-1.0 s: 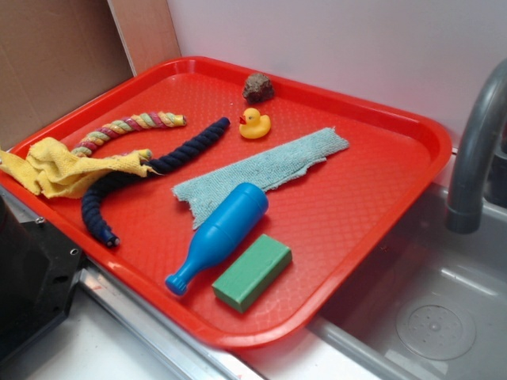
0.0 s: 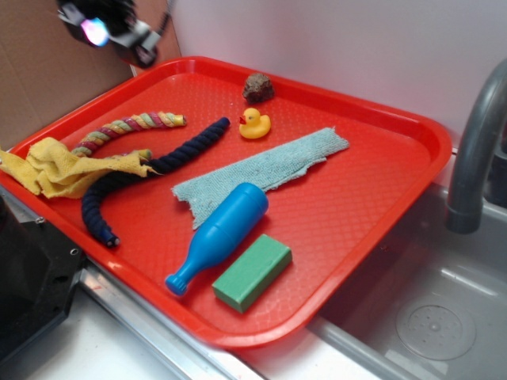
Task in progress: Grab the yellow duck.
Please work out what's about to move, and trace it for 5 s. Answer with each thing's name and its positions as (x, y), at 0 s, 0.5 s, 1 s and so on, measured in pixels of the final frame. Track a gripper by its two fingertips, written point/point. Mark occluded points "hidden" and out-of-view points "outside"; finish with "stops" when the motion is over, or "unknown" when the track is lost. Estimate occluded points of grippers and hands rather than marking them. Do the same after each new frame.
yellow rubber duck: (255, 124) (255, 124) (254, 125) (250, 123) (250, 123) (250, 123) (250, 123) (242, 120) (252, 123) (172, 83) (81, 36)
robot's right gripper: (118, 51)/(156, 69) (215, 91)/(244, 117) (252, 114)/(279, 145) (234, 128)/(258, 147) (148, 53)/(163, 58) (169, 78)/(194, 90) (212, 120)/(248, 134) (244, 121)/(280, 136) (259, 128)/(286, 142) (163, 76)/(198, 82) (45, 23)/(91, 18)

